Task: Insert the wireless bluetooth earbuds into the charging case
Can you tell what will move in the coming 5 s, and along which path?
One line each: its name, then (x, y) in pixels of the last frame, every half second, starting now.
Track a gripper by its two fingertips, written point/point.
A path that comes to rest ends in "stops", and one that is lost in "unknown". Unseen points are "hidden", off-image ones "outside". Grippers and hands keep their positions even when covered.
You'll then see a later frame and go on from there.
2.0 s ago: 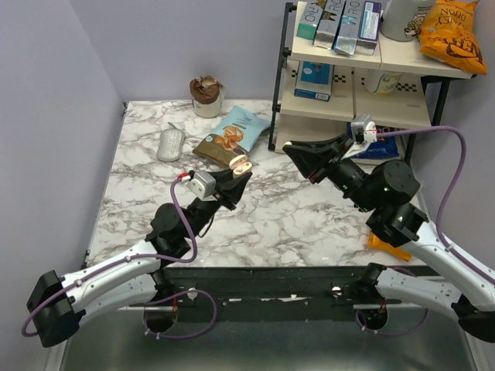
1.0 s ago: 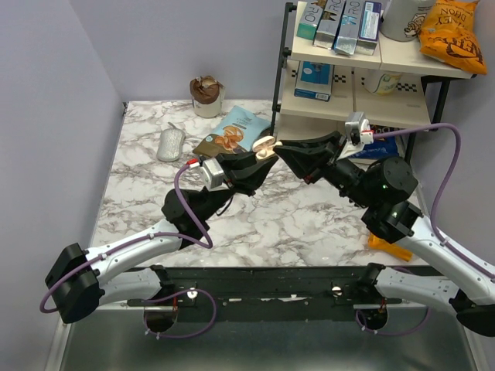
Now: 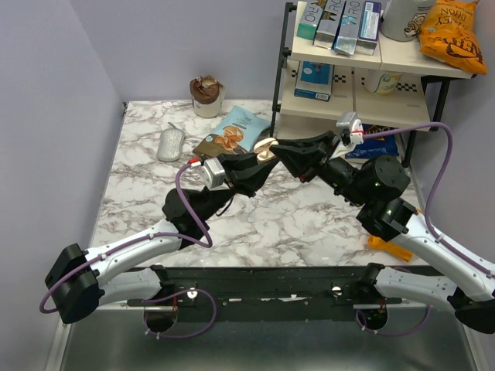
beige earbud charging case: (266, 149) (267, 150) (268, 150) (269, 150) (270, 150) (272, 151) stops
beige wireless earbud: (274, 145) (277, 143) (281, 142) (280, 141) (280, 141) (283, 141) (287, 141) (286, 143) (280, 148) (279, 152) (278, 155)
robot's left gripper: (273, 150)/(278, 156) (274, 151)/(279, 158) (274, 151)/(279, 158) (275, 152)/(279, 158) (276, 151)/(281, 158) (280, 149)/(285, 155) (281, 155)/(285, 161) stops
robot's right gripper: (273, 144)/(275, 140) (277, 145)/(280, 141) (279, 143)/(282, 140) (280, 141)/(283, 137) (277, 142)/(280, 138) (281, 140)/(284, 137) (288, 140)/(291, 136) (284, 142)/(287, 138) (280, 149)/(283, 145) (281, 149)/(284, 146) (278, 153)/(286, 144)

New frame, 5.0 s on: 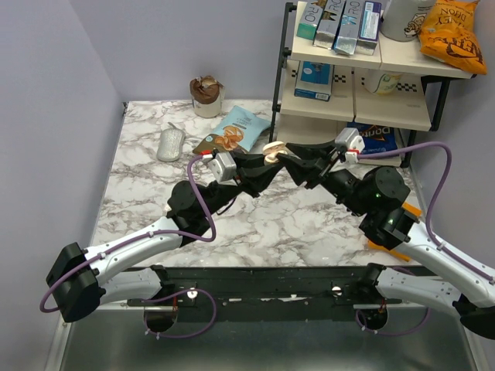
beige earbud charging case: (274, 152) (274, 154) (275, 163) (275, 167) (274, 170) (275, 175) (278, 185) (277, 180) (280, 184) hidden (271, 194)
beige wireless earbud: (278, 155) (278, 157) (280, 165) (279, 170) (279, 172) (278, 173) hidden hidden hidden hidden hidden
robot's left gripper: (281, 154)/(285, 160) (280, 155)/(284, 161) (280, 164)/(284, 171) (280, 169)/(284, 176) (279, 168)/(283, 175) (279, 175)/(283, 182) (282, 183)/(285, 191) (272, 172)/(277, 177) (282, 184)/(286, 186) (274, 194)/(279, 194) (261, 194)/(273, 194)
robot's right gripper: (278, 153)/(286, 144) (284, 148)/(301, 132) (272, 130)/(290, 119) (269, 146)/(284, 135) (274, 154)/(287, 144) (275, 148)/(290, 139) (273, 169)/(283, 160) (293, 167)/(311, 160) (295, 181)/(312, 177) (298, 185)/(315, 180) (298, 185)/(314, 181)

